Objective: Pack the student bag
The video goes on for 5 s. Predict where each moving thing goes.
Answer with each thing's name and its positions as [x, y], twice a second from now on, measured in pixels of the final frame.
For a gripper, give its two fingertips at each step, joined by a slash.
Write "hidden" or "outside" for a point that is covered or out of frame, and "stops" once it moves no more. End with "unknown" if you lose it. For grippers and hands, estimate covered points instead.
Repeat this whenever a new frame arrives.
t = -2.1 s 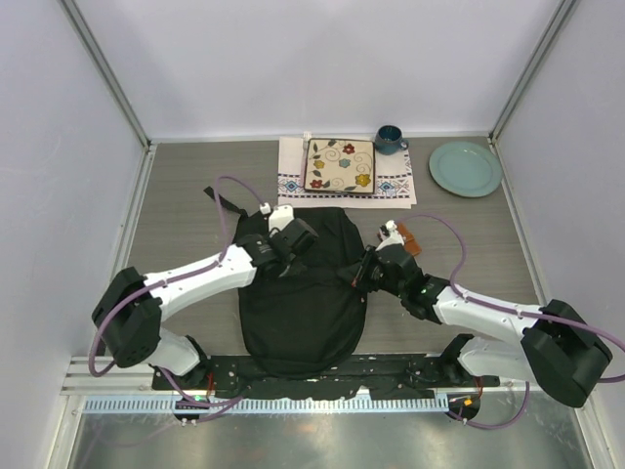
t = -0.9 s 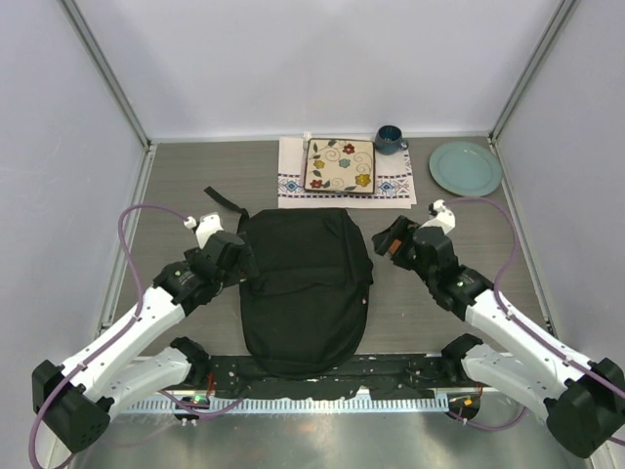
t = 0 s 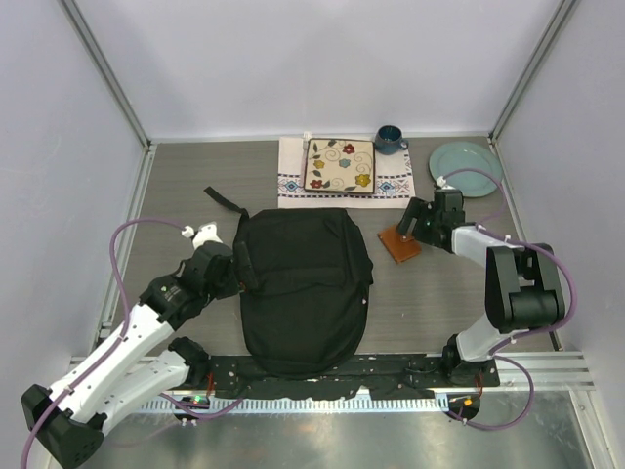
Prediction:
brown leather wallet: [399, 243] [389, 245] [372, 246] [362, 246] [373, 236] [363, 237] [338, 245] [334, 242] [334, 245] [338, 252] [346, 255]
robot's left gripper: [223, 284]/[256, 274] [226, 286]/[259, 277] [229, 287]/[261, 279] [229, 288]/[262, 280] [227, 287]/[260, 279] [255, 264]/[282, 255] [300, 240]/[317, 233] [319, 243]/[323, 242] [323, 245]/[324, 245] [327, 251]/[327, 251] [308, 250]/[325, 249]
robot's right gripper: [399, 229]/[423, 238] [388, 236]/[402, 241] [373, 245]/[381, 249] [367, 247]/[370, 248] [380, 242]/[381, 242] [378, 231]/[379, 232] [345, 250]/[345, 250] [342, 244]/[342, 245] [344, 245]/[348, 250] [340, 249]/[344, 253] [347, 250]/[349, 251]

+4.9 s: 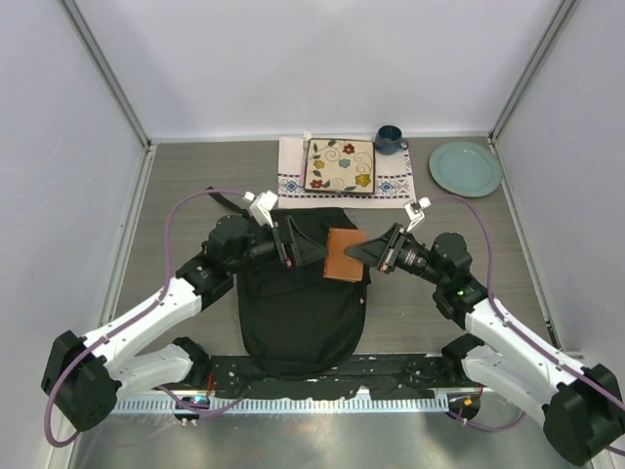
brown leather wallet: [345, 255] [356, 257] [359, 257] [359, 258] [360, 259] [360, 259] [360, 260] [360, 262] stops
robot's left gripper: [309, 250]/[326, 249] [277, 249]/[302, 248] [280, 267]/[305, 269] [294, 271]/[311, 276] [293, 274]/[305, 279] [275, 219]/[296, 232] [271, 238]/[290, 255] [280, 260]/[296, 279] [277, 266]/[294, 284] [278, 259]/[285, 265] [281, 257]/[281, 258]
robot's right gripper: [347, 250]/[348, 251] [361, 254]/[363, 255] [362, 253]/[364, 254] [362, 253]/[364, 254] [362, 255]/[364, 256] stops

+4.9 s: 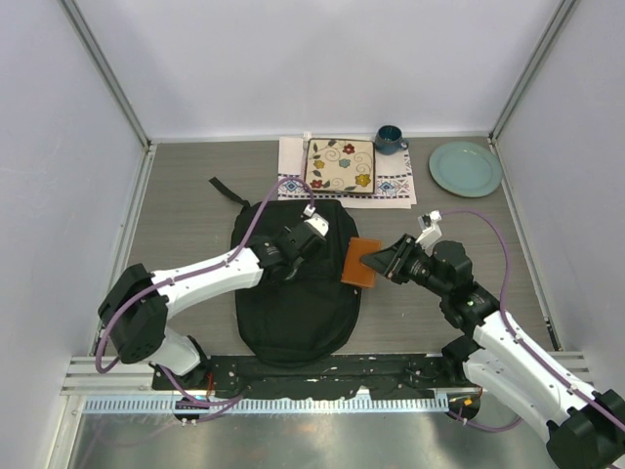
black backpack: [296, 278] [301, 278] [304, 278] [303, 278] [312, 278] [314, 278] [314, 278] [313, 278] stops
brown leather wallet: [361, 262] [335, 276] [310, 281] [302, 269] [314, 259] [314, 258] [312, 255] [308, 247] [303, 249] [299, 251] hidden
robot's left gripper: [280, 257]/[282, 258] [288, 248]/[288, 248] [291, 250]/[291, 250] [290, 250]/[290, 250] [297, 251]/[297, 251] [300, 254]/[300, 254] [301, 253]/[301, 253] [301, 254]/[301, 254] [294, 256]/[294, 256] [288, 257]/[288, 257] [287, 260]/[287, 260]
robot's right gripper: [362, 259]/[365, 260] [347, 270]/[349, 272] [313, 277]/[315, 279] [304, 263]/[305, 266] [320, 250]/[321, 253] [317, 256]/[318, 259] [314, 244]/[315, 246] [297, 240]/[299, 242] [289, 243]/[297, 249] [309, 259]/[310, 259] [285, 254]/[287, 254]

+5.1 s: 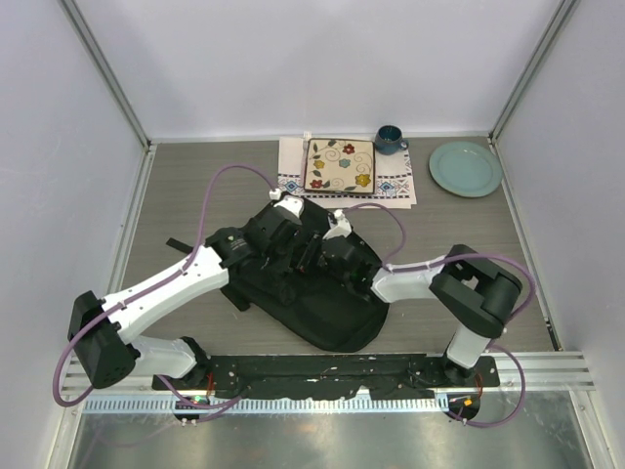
robot's left gripper: [287, 259]/[287, 259] [250, 269]/[284, 269] [238, 298]/[269, 287] [244, 298]/[273, 285] [236, 295]/[262, 277] [229, 306]/[248, 285] [234, 301]/[243, 289] [240, 289]/[241, 288] stops
robot's right gripper: [287, 254]/[292, 255] [338, 246]/[360, 251] [366, 249]/[390, 256] [370, 281]/[375, 283] [376, 273]/[387, 279] [320, 250]/[333, 248] [270, 269]/[284, 260] [259, 287]/[273, 274] [257, 290]/[270, 276] [266, 280]/[267, 280] [268, 279]/[268, 279]

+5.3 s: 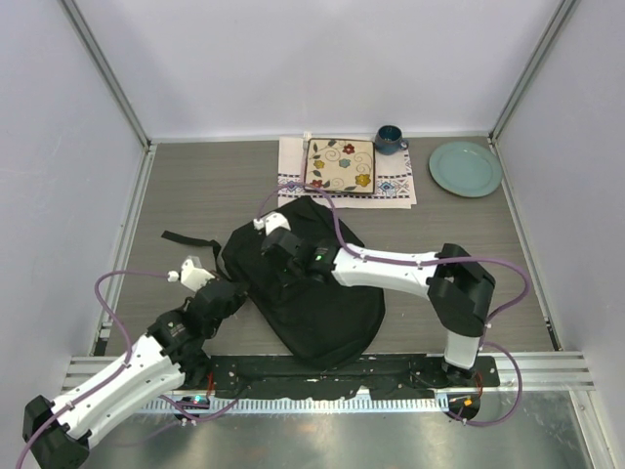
black backpack: [307, 279] [309, 278] [311, 276] [313, 274] [307, 275] [297, 274] [291, 271] [294, 273] [301, 280] stops
robot's left gripper: [245, 283]/[246, 283] [246, 283]/[253, 276] [266, 290]/[279, 271] [278, 283]/[278, 282] [264, 279]/[264, 278] [255, 273]/[255, 273] [244, 261]/[245, 260] [249, 261]/[249, 261] [254, 262]/[257, 260] [232, 261]/[252, 247] [239, 278]/[257, 262]
robot's right gripper: [282, 269]/[282, 269] [292, 262]/[293, 262] [289, 265]/[289, 265] [288, 269]/[289, 269] [289, 263]/[289, 263] [306, 246]/[306, 246] [315, 241]/[315, 241] [335, 242]/[335, 242] [360, 243]/[366, 244] [360, 249]/[380, 255] [320, 256]/[342, 257]

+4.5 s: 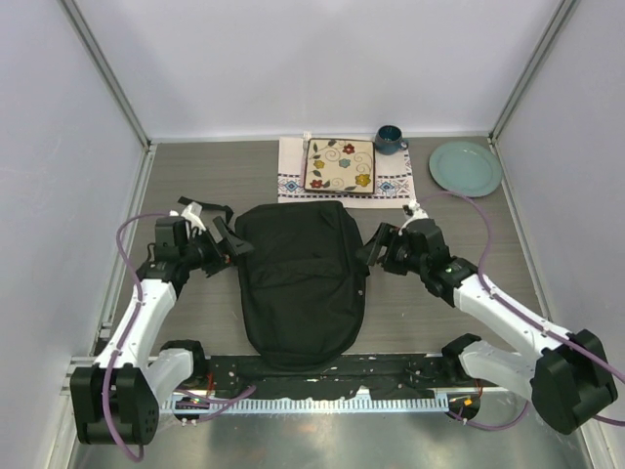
robot's left gripper: [233, 262]/[252, 247] [240, 278]/[258, 263] [246, 278]/[260, 266] [247, 277]/[260, 266] [249, 276]/[259, 267] [255, 273]/[255, 272] [261, 266]/[262, 266] [257, 267]/[266, 259] [238, 276]/[258, 263] [248, 295]/[267, 281] [263, 279]/[282, 267]
robot's right gripper: [357, 254]/[377, 260] [318, 254]/[340, 254] [317, 254]/[330, 250] [309, 258]/[325, 252] [320, 260]/[326, 258] [330, 254]/[330, 254] [352, 246]/[353, 246] [367, 243]/[396, 246] [371, 285]/[395, 293] [359, 285]/[381, 296] [351, 257]/[377, 265]

